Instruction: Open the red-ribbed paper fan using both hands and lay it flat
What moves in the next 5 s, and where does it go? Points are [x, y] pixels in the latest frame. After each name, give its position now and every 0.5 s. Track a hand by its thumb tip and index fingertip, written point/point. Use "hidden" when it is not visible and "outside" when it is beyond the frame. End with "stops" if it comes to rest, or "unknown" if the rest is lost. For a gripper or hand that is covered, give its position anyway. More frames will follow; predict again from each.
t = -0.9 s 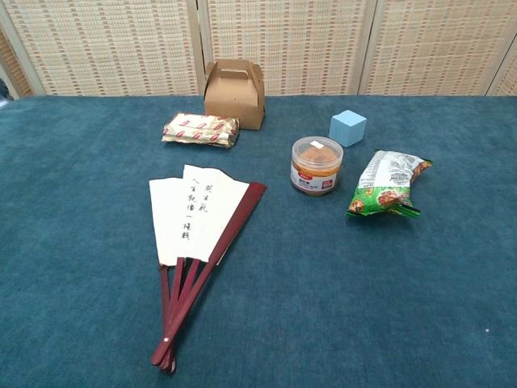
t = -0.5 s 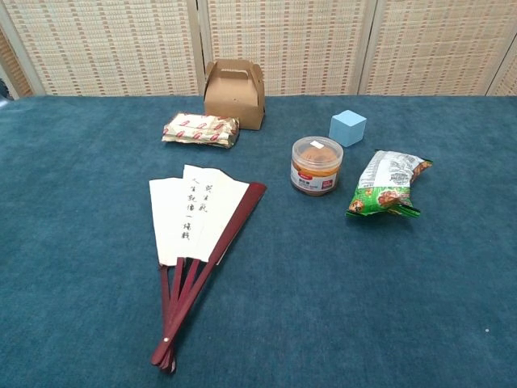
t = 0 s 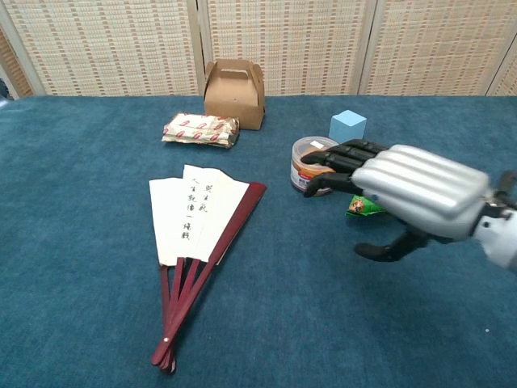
red-ribbed paper fan: [196, 236] [196, 236] [196, 236] [190, 235] [192, 202] [145, 128] [117, 101] [105, 107] [109, 118] [109, 107] [133, 89]
left robot hand: outside outside outside outside outside outside [57, 209]/[82, 156] [97, 159]/[92, 132] [111, 154]/[96, 138] [107, 147]/[91, 132] [74, 137]/[66, 112]
right robot hand: [357, 248]/[306, 194] [276, 252]/[244, 218] [229, 255]/[208, 226] [219, 245]/[210, 226] [209, 202]/[204, 190] [178, 115]/[177, 101] [138, 82]/[139, 65] [117, 89]/[118, 72] [114, 92]/[116, 71] [120, 78]/[122, 58] [174, 44]/[175, 23]

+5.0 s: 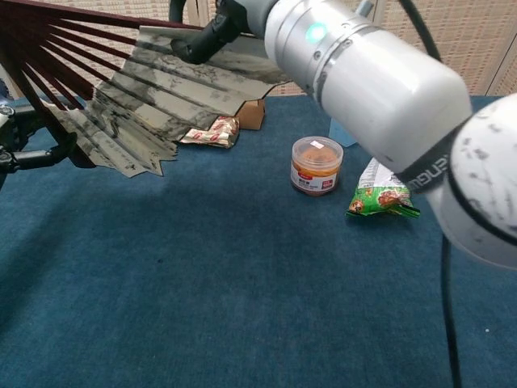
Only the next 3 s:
red-ribbed paper fan: [133, 89] [171, 92] [190, 99] [196, 132] [222, 178] [269, 213] [301, 234]
left robot hand: [74, 137]/[66, 112] [53, 128]/[55, 95] [30, 122]/[37, 86] [19, 155]/[35, 121] [22, 211]/[27, 148] outside outside
right robot hand: [174, 44]/[175, 23] [234, 43]/[235, 22] [269, 63]/[271, 45] [291, 111]/[290, 97] [339, 152]/[309, 145] [418, 238]/[344, 145] [487, 264]/[415, 213]

